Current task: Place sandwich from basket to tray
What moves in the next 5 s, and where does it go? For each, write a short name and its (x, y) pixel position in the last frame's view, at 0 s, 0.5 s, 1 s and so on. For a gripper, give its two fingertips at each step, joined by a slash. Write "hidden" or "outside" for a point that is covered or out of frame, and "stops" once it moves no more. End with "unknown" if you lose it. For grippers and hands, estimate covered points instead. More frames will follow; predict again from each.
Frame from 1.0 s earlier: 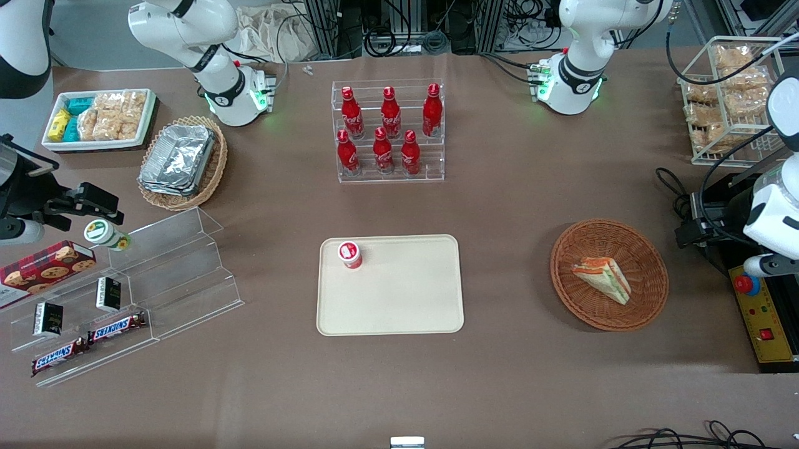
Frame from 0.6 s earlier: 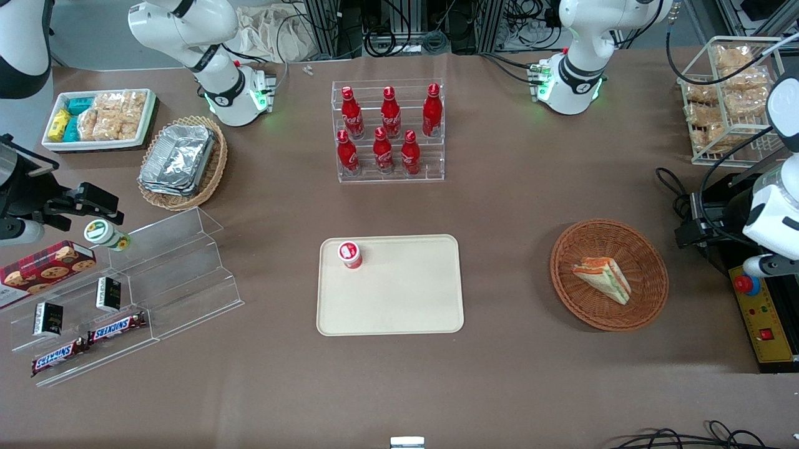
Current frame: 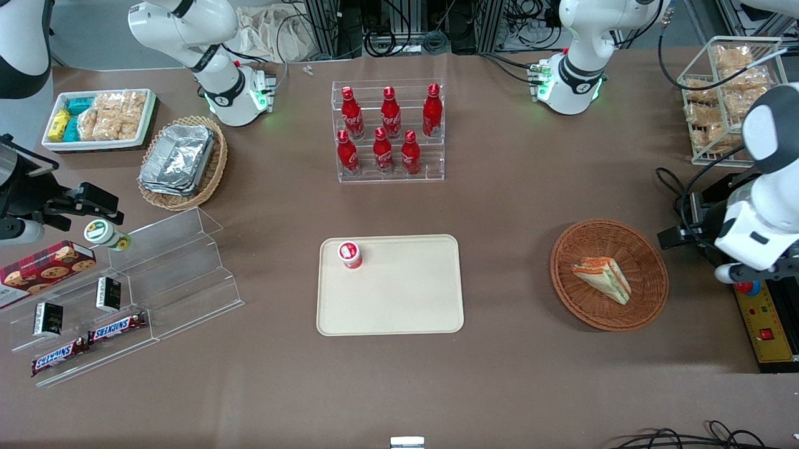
wrapped triangular sandwich: (603, 278) (603, 278) (603, 278) (603, 278) (603, 277) (611, 268) (623, 248) (599, 237) (548, 248) (493, 263) (456, 276)
gripper: (662, 247)/(707, 240) (627, 262)/(666, 251) (609, 282)/(636, 259) (600, 287)/(620, 261) (597, 288)/(614, 262) (610, 272)/(616, 263) (640, 245)/(644, 240) (599, 233)/(605, 230) (542, 232)/(549, 230) (482, 247)/(489, 246) (453, 265)/(459, 265)

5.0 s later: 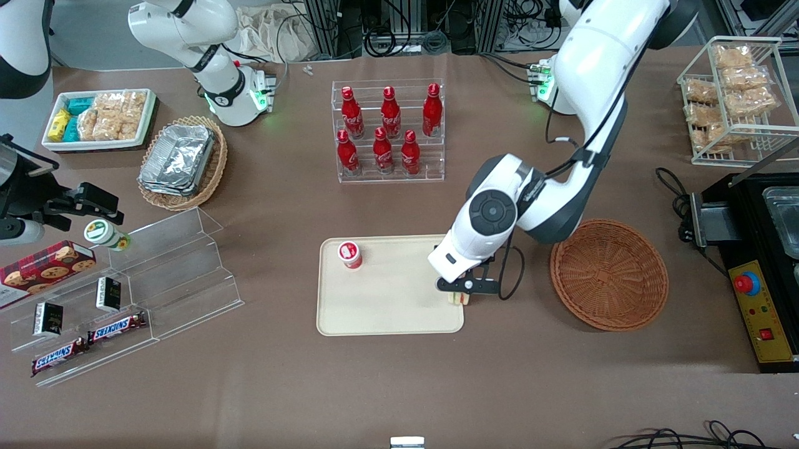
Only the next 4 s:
gripper: (454, 264)/(460, 264) (444, 270)/(449, 270) (437, 267)/(449, 267) (425, 267)/(459, 268) (471, 259)/(510, 260) (550, 241)/(595, 244) (620, 223)/(670, 222) (647, 220)/(698, 216) (659, 221)/(709, 216)

